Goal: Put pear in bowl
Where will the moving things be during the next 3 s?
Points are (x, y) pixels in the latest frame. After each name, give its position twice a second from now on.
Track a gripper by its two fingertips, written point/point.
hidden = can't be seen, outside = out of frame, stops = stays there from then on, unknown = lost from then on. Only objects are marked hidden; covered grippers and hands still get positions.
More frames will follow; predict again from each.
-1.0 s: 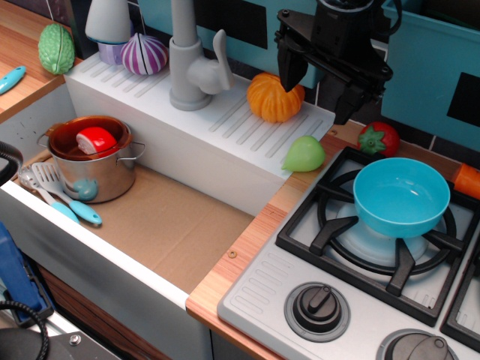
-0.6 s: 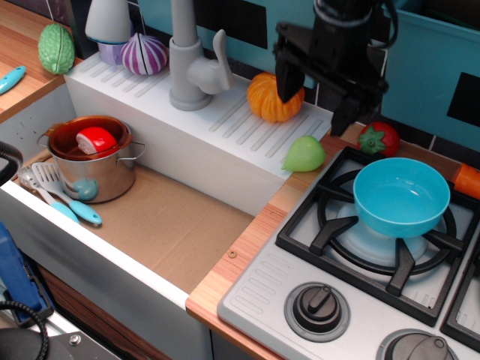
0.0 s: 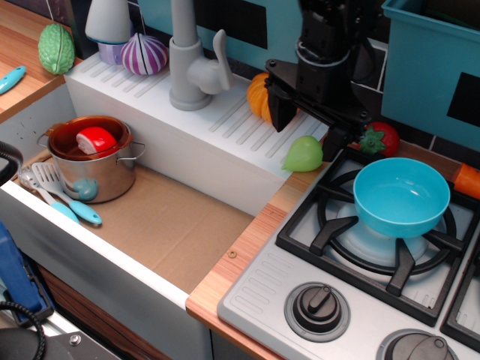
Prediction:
green toy pear: (305, 155) (305, 155) (305, 155) (299, 153) (295, 143) (353, 132) (410, 121)
black robot gripper: (279, 131)/(328, 160) (273, 137)/(319, 165) (272, 151)/(316, 176) (278, 156)/(313, 175) (275, 147)/(311, 166) (325, 139)/(370, 158) (375, 130)/(430, 150)

